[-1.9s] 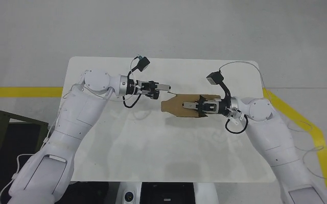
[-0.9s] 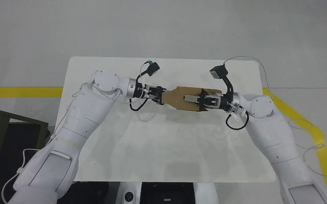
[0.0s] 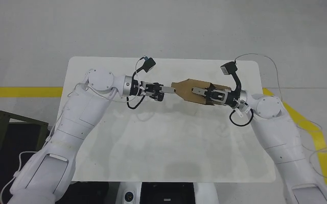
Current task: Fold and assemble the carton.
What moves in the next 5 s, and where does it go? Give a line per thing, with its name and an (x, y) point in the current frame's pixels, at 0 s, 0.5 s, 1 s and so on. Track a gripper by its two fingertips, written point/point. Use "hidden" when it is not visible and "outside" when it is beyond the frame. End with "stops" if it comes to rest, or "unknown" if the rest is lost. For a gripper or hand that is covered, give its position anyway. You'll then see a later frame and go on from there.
brown cardboard carton: (200, 92) (197, 94) (197, 94) (197, 95) (197, 95) (197, 95) (197, 96) (195, 97) (184, 101) (180, 103) (182, 106)
robot's left gripper: (164, 96)/(175, 90) (162, 97)/(172, 89) (165, 101)/(175, 92) (170, 102)/(179, 93) (173, 104)/(182, 95) (173, 103)/(181, 94) (174, 103)/(182, 94) (164, 92)/(172, 84) (152, 81)/(164, 82) (138, 84)/(153, 88) (136, 85)/(152, 92)
robot's right gripper: (191, 89)/(191, 89) (186, 92)/(186, 92) (183, 93)/(183, 93) (182, 93)/(182, 93) (182, 93)/(182, 93) (183, 93)/(183, 93) (183, 93)/(183, 93) (182, 96)/(182, 96) (171, 101)/(171, 101) (166, 102)/(168, 103) (172, 105)/(175, 105)

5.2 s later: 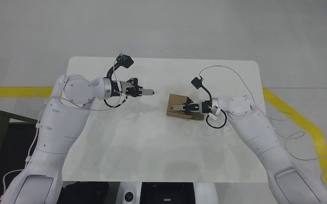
brown cardboard carton: (183, 108) (186, 107) (188, 108) (188, 109) (189, 108) (190, 108) (190, 108) (191, 108) (190, 108) (188, 110) (183, 108)
robot's left gripper: (137, 84)/(154, 93) (147, 85)/(160, 103) (155, 83)/(166, 107) (155, 83)/(166, 107) (157, 83)/(166, 110) (164, 88)/(168, 118) (172, 88)/(175, 118) (177, 89)/(180, 119) (179, 91)/(182, 120) (179, 94)/(182, 123) (173, 93)/(177, 122)
robot's right gripper: (172, 108)/(175, 108) (175, 104)/(178, 106) (181, 109)/(187, 111) (182, 109)/(188, 111) (187, 103)/(192, 110) (198, 99)/(201, 109) (205, 104)/(209, 111) (200, 123)/(200, 123) (195, 119)/(195, 119) (189, 113)/(189, 113) (183, 110)/(183, 110)

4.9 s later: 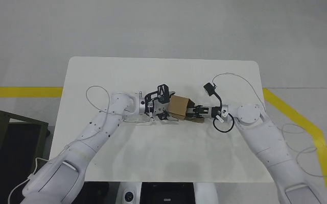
brown cardboard carton: (183, 109) (184, 108) (183, 107) (183, 107) (182, 107) (183, 109) (184, 109) (184, 109) (183, 109) (180, 110) (177, 110)
robot's right gripper: (184, 110)/(184, 111) (191, 108)/(191, 108) (191, 105)/(191, 105) (185, 107)/(185, 107) (181, 110)/(181, 110) (186, 105)/(186, 105) (201, 104)/(204, 106) (203, 108)/(207, 112) (194, 110)/(198, 114) (187, 108)/(190, 111) (185, 108)/(186, 112)

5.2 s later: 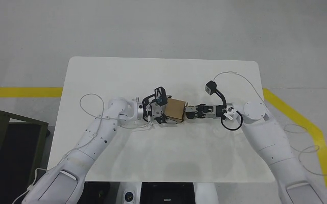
robot's left gripper: (170, 97)/(176, 124) (170, 97)/(176, 125) (170, 97)/(176, 125) (170, 97)/(176, 125) (170, 98)/(176, 125) (170, 98)/(176, 125) (170, 98)/(176, 125) (170, 98)/(176, 125) (170, 97)/(176, 125) (166, 93)/(173, 120) (145, 74)/(159, 98)
robot's right gripper: (185, 109)/(186, 112) (184, 111)/(186, 114) (184, 112)/(186, 114) (182, 111)/(185, 113) (183, 109)/(185, 113) (188, 108)/(190, 111) (186, 112)/(186, 112) (183, 113)/(183, 113) (182, 113)/(182, 113) (191, 108)/(191, 108) (206, 94)/(205, 96)

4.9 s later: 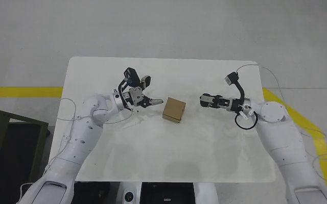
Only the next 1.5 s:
robot's left gripper: (150, 78)/(163, 103) (125, 58)/(144, 78) (111, 49)/(133, 67) (108, 47)/(131, 65)
robot's right gripper: (200, 98)/(200, 99) (227, 79)/(227, 71) (231, 66)/(243, 50) (230, 65)/(243, 50)

